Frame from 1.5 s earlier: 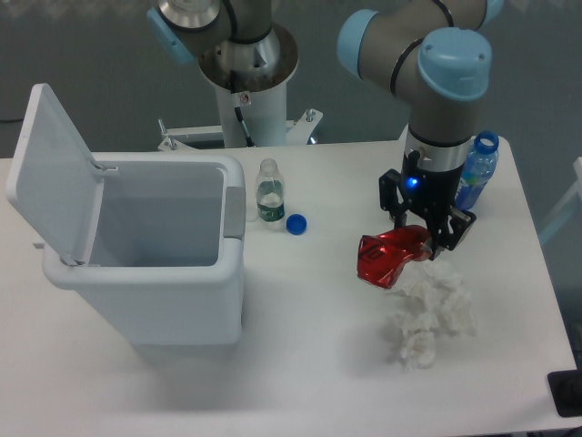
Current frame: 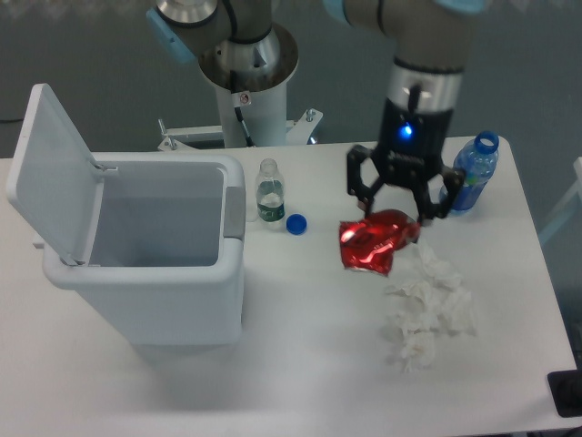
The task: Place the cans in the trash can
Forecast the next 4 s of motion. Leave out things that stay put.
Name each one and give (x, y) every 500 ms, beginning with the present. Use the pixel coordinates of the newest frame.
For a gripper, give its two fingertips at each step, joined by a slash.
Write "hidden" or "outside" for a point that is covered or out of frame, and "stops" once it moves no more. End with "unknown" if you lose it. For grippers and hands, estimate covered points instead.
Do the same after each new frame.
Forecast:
crushed red can: (376, 240) (292, 215) (194, 197) (177, 192) (166, 192) (158, 197) (162, 229) hidden hidden
gripper: (408, 237)/(374, 228) (324, 214)/(288, 205) (236, 204)/(202, 191) (208, 193)/(177, 179) (209, 197)/(176, 182) (198, 203)/(167, 187) (201, 204)/(163, 184) (212, 203)/(157, 174) (276, 193)/(214, 171)

